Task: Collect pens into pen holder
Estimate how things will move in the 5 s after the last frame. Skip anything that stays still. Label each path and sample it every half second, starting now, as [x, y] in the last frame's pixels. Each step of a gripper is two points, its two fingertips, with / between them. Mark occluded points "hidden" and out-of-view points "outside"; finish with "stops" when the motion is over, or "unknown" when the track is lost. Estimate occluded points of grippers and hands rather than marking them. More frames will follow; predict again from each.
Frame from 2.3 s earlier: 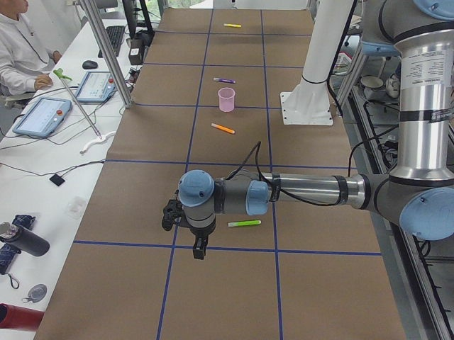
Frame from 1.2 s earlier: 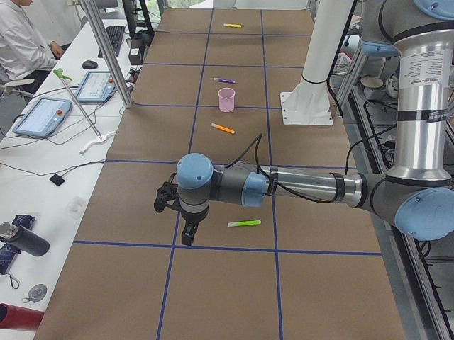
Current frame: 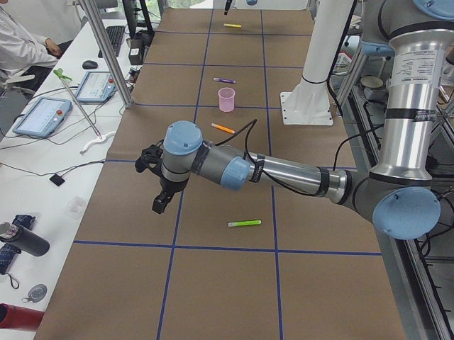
yellow pen: [233, 25] [233, 25] [233, 25] [233, 25] [233, 25] [233, 25] [228, 24] [218, 23] [212, 30] [213, 48] [215, 66]
robot's left gripper: [161, 210]/[177, 190] [162, 210]/[177, 189] [162, 209]/[177, 189] [162, 209]/[178, 189] [162, 209]/[178, 189] [161, 208]/[177, 188] [161, 208]/[177, 187] [157, 201]/[175, 183] [155, 194]/[173, 176] [158, 194]/[174, 176] [159, 197]/[175, 178]
robot's right gripper: [227, 16]/[229, 11] [226, 24]/[228, 18] [228, 27]/[230, 22] [229, 27]/[230, 24] [227, 28]/[228, 25] [227, 28]/[227, 26] [224, 27]/[224, 26] [208, 21]/[208, 20] [200, 26]/[200, 25] [199, 41]/[198, 40] [205, 63]/[204, 62]

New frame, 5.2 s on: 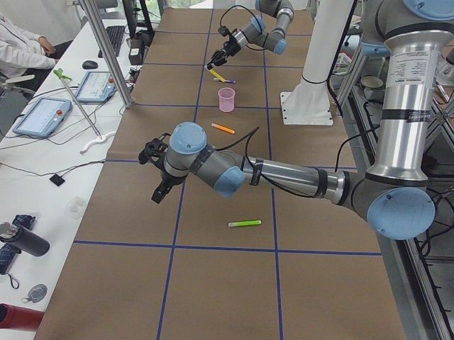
yellow pen: [216, 74] [220, 86] [224, 96] stops
robot's left gripper: [159, 199]/[175, 180] [159, 201]/[175, 182] [159, 201]/[175, 182] [161, 202]/[176, 182] [178, 214]/[188, 192] [208, 227]/[212, 204] [226, 231]/[228, 211] [232, 232]/[233, 216] [234, 231]/[234, 220] stops
robot's right gripper: [207, 69]/[207, 68] [215, 79]/[214, 78] [218, 82]/[216, 78] [213, 79]/[211, 73] [204, 68]/[204, 61] [197, 46]/[197, 39] [197, 33]/[195, 27] stops

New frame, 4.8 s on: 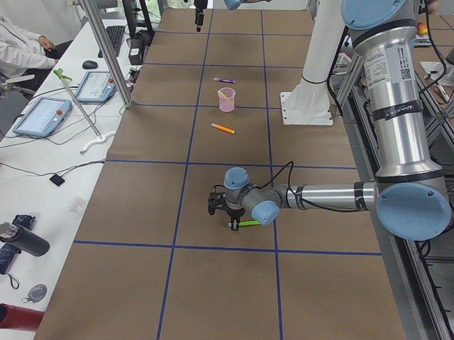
green pen: [244, 223] [243, 217] [240, 206] [233, 160] [226, 114] [223, 90] [225, 95] stops
robot's left gripper: [235, 230]/[236, 221] [235, 225]/[235, 222] [227, 201]/[228, 197] [205, 147]/[207, 144] [202, 103]/[204, 100] [218, 73]/[220, 71] [219, 73]/[221, 71] [217, 77]/[219, 74] [214, 80]/[223, 71] [212, 81]/[223, 69] [207, 89]/[217, 78]

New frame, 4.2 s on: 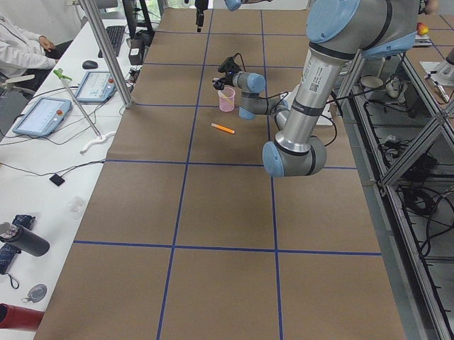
robot's left gripper: [214, 81]/[224, 70] [211, 82]/[222, 71] [204, 94]/[213, 82] [194, 104]/[205, 92] [192, 102]/[204, 90] [192, 101]/[204, 89] [192, 101]/[204, 89] [192, 101]/[204, 89] [192, 102]/[204, 90] [192, 103]/[204, 91] [191, 106]/[202, 94]
robot's right gripper: [199, 33]/[198, 27] [199, 34]/[199, 28] [202, 41]/[204, 35] [211, 61]/[214, 53] [219, 76]/[222, 68] [219, 82]/[221, 76] [219, 82]/[220, 79] [219, 82]/[220, 80] [216, 78]/[217, 77] [206, 65]/[206, 64] [202, 64]/[203, 63]

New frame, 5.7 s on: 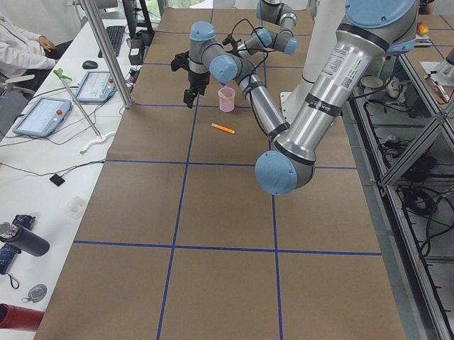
purple pen: [219, 79] [221, 86] [224, 92] [226, 95] hidden hidden hidden hidden hidden hidden hidden
orange pen: [223, 128] [223, 128] [223, 128] [223, 128] [223, 128] [223, 128] [223, 128] [223, 128] [222, 126] [221, 116] [220, 105]
robot's left gripper: [190, 108]/[201, 96] [190, 109]/[201, 97] [196, 110]/[207, 98] [205, 117]/[215, 105] [208, 125]/[217, 114] [212, 127]/[220, 116] [217, 129]/[221, 122] [217, 129]/[221, 124] [217, 130]/[221, 125] [218, 129]/[220, 126] [214, 118]/[216, 116]
robot's right gripper: [211, 74]/[211, 73] [215, 80]/[216, 77] [214, 79]/[217, 73] [204, 61]/[207, 54] [200, 42]/[201, 35] [201, 31]/[200, 24] stops

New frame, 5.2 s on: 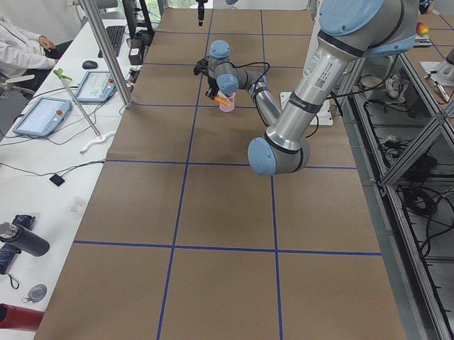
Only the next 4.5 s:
orange pen: [219, 100] [217, 87] [215, 77] [220, 85] [223, 91] hidden hidden hidden hidden [226, 94]
robot's left gripper: [213, 101]/[214, 99] [211, 78]/[213, 76] [212, 74]/[214, 72] [215, 78]/[217, 76] [214, 82]/[222, 74] [209, 96]/[219, 83] [203, 110]/[214, 97] [192, 142]/[206, 129] [188, 195]/[202, 177] [202, 240]/[211, 217]
robot's right gripper: [201, 28]/[201, 21] [201, 26]/[200, 19] [201, 23]/[200, 17] [201, 22]/[200, 16] [201, 22]/[200, 16] [199, 17]/[198, 11] [208, 8]/[207, 2] [227, 7]/[225, 1] [231, 7]/[230, 1] [232, 7]/[231, 2]

